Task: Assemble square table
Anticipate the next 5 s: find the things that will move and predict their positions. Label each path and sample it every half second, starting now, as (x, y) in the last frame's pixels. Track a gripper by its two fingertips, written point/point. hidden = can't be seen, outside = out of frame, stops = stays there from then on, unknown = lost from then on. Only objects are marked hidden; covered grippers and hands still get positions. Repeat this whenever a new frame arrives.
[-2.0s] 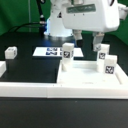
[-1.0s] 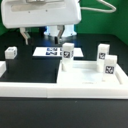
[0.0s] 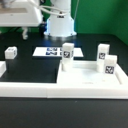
white tagged table leg: (11, 53) (11, 53) (11, 53) (11, 53) (11, 53) (11, 53) (11, 53) (11, 53) (11, 52) (10, 46) (8, 38)
gripper: (1, 39)/(19, 40) (2, 40)/(20, 40) outside/(12, 42) outside/(13, 44) outside/(16, 47) (2, 48)/(18, 49) (3, 51)/(19, 51) (7, 51)/(14, 51) (7, 51)/(14, 51) (7, 41)/(14, 41) (4, 36)/(12, 36)

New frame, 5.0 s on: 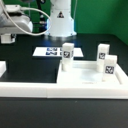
white tagged table leg: (8, 38) (19, 25) (19, 27) (37, 23) (38, 21) (38, 28) (47, 35) (55, 42) (62, 53) (65, 57) (65, 62)
gripper: (4, 36)/(12, 36) (17, 22)/(26, 21) (13, 25)/(22, 25) (28, 23)/(38, 23) (34, 18)/(44, 18) (33, 24)/(43, 25) (48, 30)/(58, 30) (48, 33)/(59, 33) (60, 49)/(70, 49) (61, 54)/(72, 54) (60, 59)/(71, 60)

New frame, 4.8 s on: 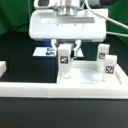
white tagged table leg: (65, 61) (66, 65) (67, 65) (66, 65) (66, 65) (66, 65) (66, 65) (66, 65) (66, 65) stops
white square tabletop with attached legs: (88, 73) (88, 72) (84, 72) (84, 72) (84, 72) (84, 72) (84, 72) (84, 72) (84, 72) (83, 72) (85, 73)
gripper: (60, 57)/(71, 57) (61, 62)/(72, 62) (62, 62)/(73, 63) (56, 62)/(79, 64) (55, 62)/(79, 65) (54, 57)/(78, 58) (59, 60)/(83, 60) (55, 62)/(79, 62) (62, 61)/(72, 63) (64, 62)/(71, 65) (73, 64)/(73, 67)

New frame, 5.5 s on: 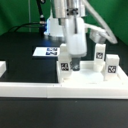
white tagged table leg: (66, 66) (66, 66) (67, 66) (67, 66) (67, 66) (67, 66) (67, 66) (67, 66) (67, 66) (68, 67) (71, 67)
gripper: (74, 63)/(74, 68) (70, 61)/(83, 67) (52, 62)/(75, 64) (49, 62)/(73, 64) (58, 66)/(80, 68) (58, 66)/(80, 68) (59, 65)/(80, 66) (59, 64)/(81, 65) (59, 62)/(83, 63) (64, 62)/(77, 63) (69, 62)/(75, 64)

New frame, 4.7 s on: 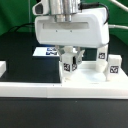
gripper: (66, 62)/(75, 63) (72, 61)/(75, 64) (75, 61)/(73, 66) (69, 61)/(81, 64) (60, 63)/(84, 64) (66, 66)/(80, 66) (68, 64)/(74, 68) (74, 64)/(73, 69) (69, 61)/(79, 68) (60, 60)/(81, 64) (49, 54)/(77, 52)

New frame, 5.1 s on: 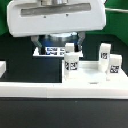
white tagged table leg: (72, 66) (72, 66) (72, 66) (72, 66) (73, 66) (72, 66) (70, 67) (69, 67) (70, 68) stops
gripper: (46, 54)/(74, 52) (55, 56)/(83, 54) (67, 66)/(93, 65) (66, 64)/(90, 63) (65, 66)/(89, 65) (67, 65)/(78, 66) (68, 65)/(78, 67) (71, 66)/(75, 69) (75, 67)/(73, 70) (69, 62)/(79, 67) (65, 63)/(81, 66)

